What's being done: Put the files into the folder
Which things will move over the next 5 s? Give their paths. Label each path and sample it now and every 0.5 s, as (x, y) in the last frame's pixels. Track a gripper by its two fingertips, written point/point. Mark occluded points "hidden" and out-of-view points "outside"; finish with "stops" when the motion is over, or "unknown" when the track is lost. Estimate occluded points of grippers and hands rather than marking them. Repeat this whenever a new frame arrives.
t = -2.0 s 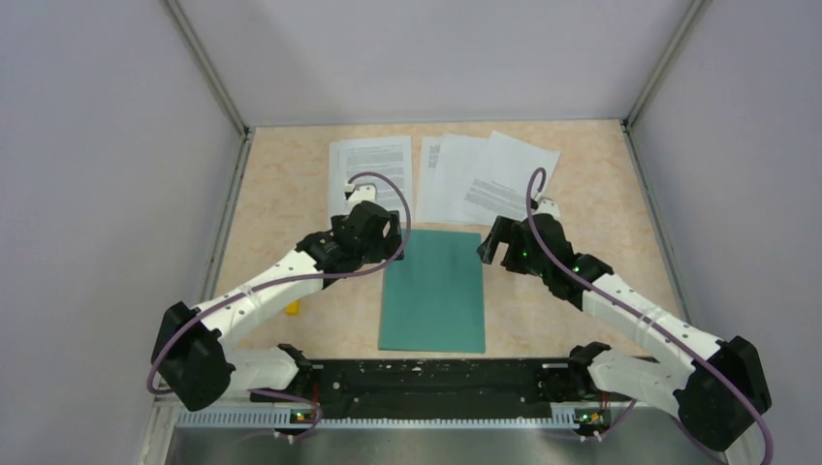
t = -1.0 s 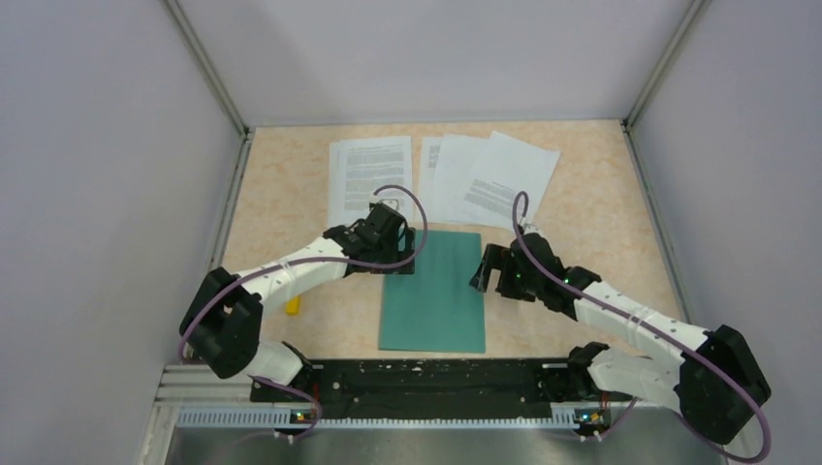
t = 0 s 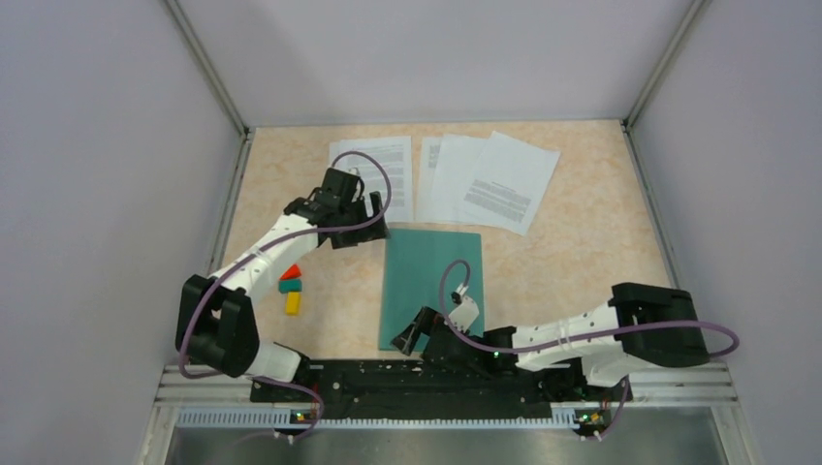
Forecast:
green folder: (433, 290) (433, 290) (436, 287) (438, 284) (438, 281) (437, 280) (437, 278) (435, 275) (423, 279) (415, 283) (414, 286)
robot's left gripper: (357, 242)/(388, 235) (346, 245)/(378, 239) (352, 247)/(382, 240) (364, 261)/(387, 254) (379, 271)/(391, 266) (384, 274)/(391, 271) (384, 277)/(390, 274) (378, 275)/(385, 271) (365, 259)/(381, 250) (362, 251)/(389, 237) (365, 227)/(397, 216)
robot's right gripper: (393, 340)/(421, 353) (383, 331)/(406, 350) (420, 322)/(438, 343) (440, 315)/(453, 334) (441, 310)/(449, 329) (441, 312)/(446, 327) (441, 318)/(443, 321) (441, 318)/(441, 318) (425, 324)/(425, 324) (402, 332)/(402, 332) (402, 331)/(402, 331)

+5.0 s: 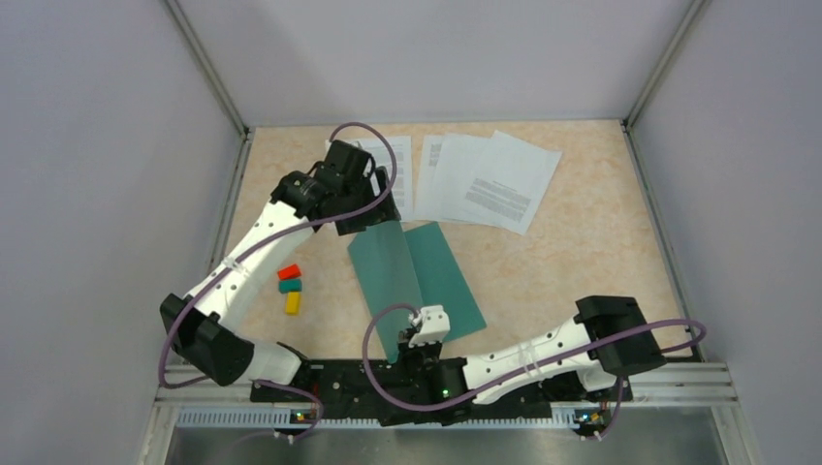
green folder: (414, 286) (416, 286) (414, 294) (417, 292) (444, 286) (448, 289) (443, 296) stops
robot's left gripper: (365, 227)/(397, 216) (358, 222)/(387, 214) (368, 220)/(370, 219) (373, 221)/(373, 221) (393, 216)/(393, 216) (374, 233)/(383, 228) (326, 224)/(355, 215) (364, 260)/(384, 254) (407, 195)/(429, 188) (440, 184)/(459, 178) (448, 193)/(463, 186)
robot's right gripper: (401, 331)/(401, 331) (395, 331)/(395, 331) (386, 339)/(408, 331) (380, 350)/(422, 328) (430, 288)/(469, 288) (431, 291)/(466, 290) (425, 300)/(463, 296) (441, 285)/(473, 285) (501, 216)/(530, 232) (534, 198)/(555, 219) (546, 166)/(562, 187)

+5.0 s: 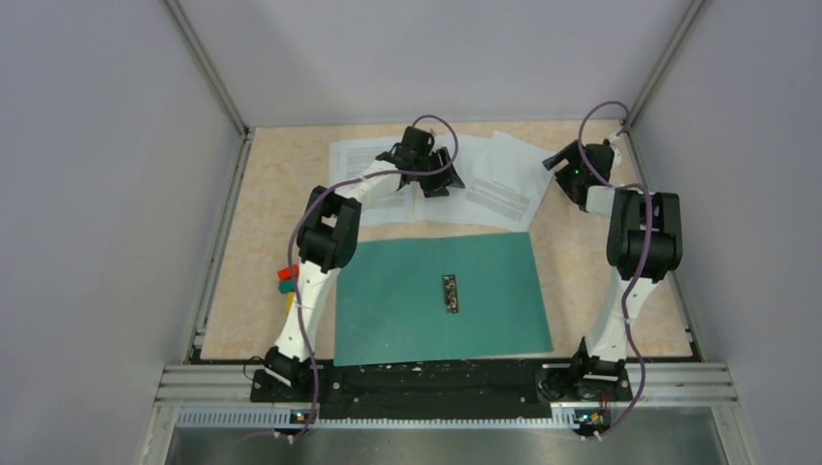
white printed sheet: (509, 181) (508, 181) (506, 180) (520, 168) (530, 140) (458, 160) (438, 215) (449, 262) (443, 271) (435, 281) (433, 287)
robot's left gripper: (448, 193)/(463, 186) (450, 191)/(463, 184) (450, 192)/(462, 186) (444, 191)/(456, 185) (433, 173)/(449, 165) (337, 234)/(361, 218) (315, 283)/(340, 266) (325, 302)/(350, 284) (328, 302)/(353, 284) (325, 305)/(350, 286) (326, 312)/(349, 294)
robot's right gripper: (545, 163)/(562, 184) (533, 159)/(546, 174) (529, 171)/(532, 175) (546, 152)/(546, 152) (537, 115)/(537, 115) (451, 143)/(451, 143) (453, 192)/(453, 192) (461, 238)/(461, 238) (453, 253)/(453, 253) (452, 255)/(452, 255) (446, 264)/(446, 264)

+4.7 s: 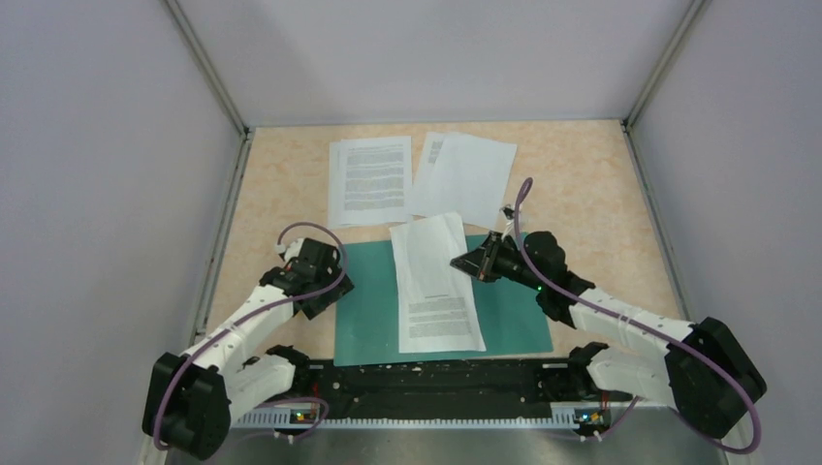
green folder: (442, 298) (442, 298) (442, 298) (442, 298) (443, 298) (443, 298) (444, 298) (444, 298) (446, 298) (460, 297) (466, 297)
white printed sheet: (435, 285) (430, 288) (433, 292) (428, 292) (425, 287) (419, 284) (408, 291) (405, 290) (407, 289) (419, 293) (421, 294)
robot's left gripper: (324, 307)/(348, 289) (326, 311)/(349, 294) (327, 311)/(349, 294) (334, 306)/(354, 291) (336, 306)/(356, 290) (336, 306)/(356, 290) (337, 305)/(357, 290) (337, 305)/(358, 289) (337, 312)/(365, 291) (355, 313)/(381, 292) (362, 312)/(387, 292)
robot's right gripper: (452, 260)/(452, 260) (445, 263)/(445, 263) (443, 275)/(454, 275) (440, 286)/(442, 286) (435, 279)/(435, 279) (428, 279)/(428, 279) (417, 283)/(417, 283) (413, 287)/(413, 287) (417, 284)/(419, 285) (430, 288)/(436, 289) (436, 289)/(436, 289)

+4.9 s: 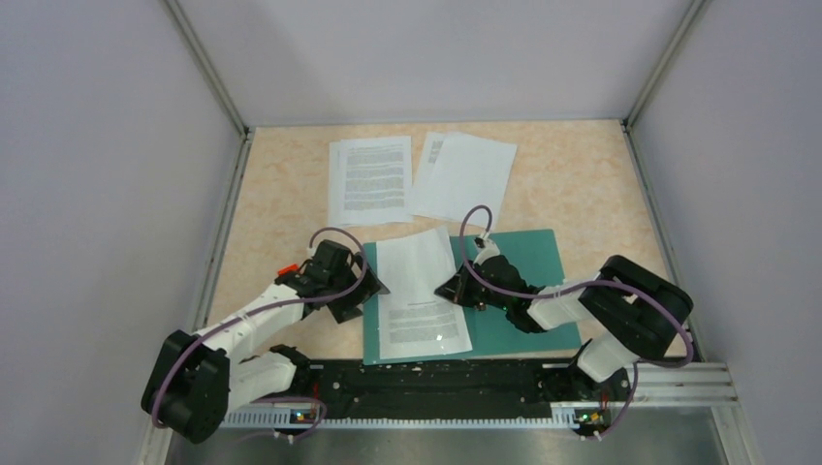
robot's left gripper: (362, 312)/(387, 292) (362, 312)/(387, 292) (362, 312)/(387, 292) (362, 312)/(387, 292) (362, 312)/(387, 292) (363, 312)/(388, 292) (363, 312)/(388, 292) (362, 312)/(387, 292) (354, 291)/(382, 276) (376, 284)/(398, 275) (377, 283)/(398, 274)
robot's right gripper: (436, 289)/(436, 289) (435, 286)/(435, 286) (430, 285)/(430, 285) (426, 292)/(426, 292) (425, 291)/(425, 291) (425, 290)/(425, 290) (423, 292)/(423, 292) (424, 294)/(426, 295) (439, 262)/(462, 266) (474, 285)/(487, 286) (455, 294)/(461, 293)

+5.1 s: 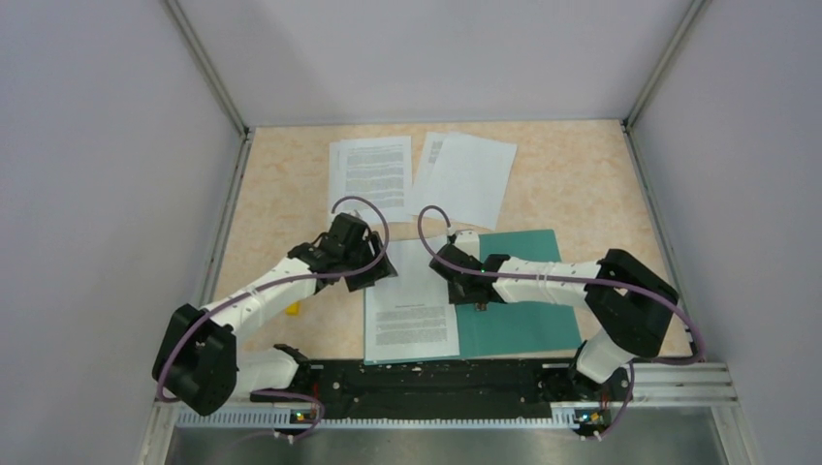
robot's left gripper: (374, 282)/(395, 273) (358, 294)/(380, 286) (353, 308)/(375, 301) (353, 309)/(374, 303) (352, 309)/(374, 303) (353, 310)/(374, 304) (353, 310)/(374, 303) (352, 310)/(373, 303) (351, 307)/(376, 300) (359, 291)/(387, 284) (355, 294)/(385, 288)
robot's right gripper: (454, 294)/(460, 293) (464, 290)/(476, 290) (477, 302)/(486, 302) (477, 305)/(482, 305) (478, 306)/(480, 306) (480, 307)/(480, 307) (483, 306)/(483, 306) (494, 306)/(494, 306) (494, 306)/(494, 306) (475, 301)/(475, 301) (471, 298)/(471, 298)

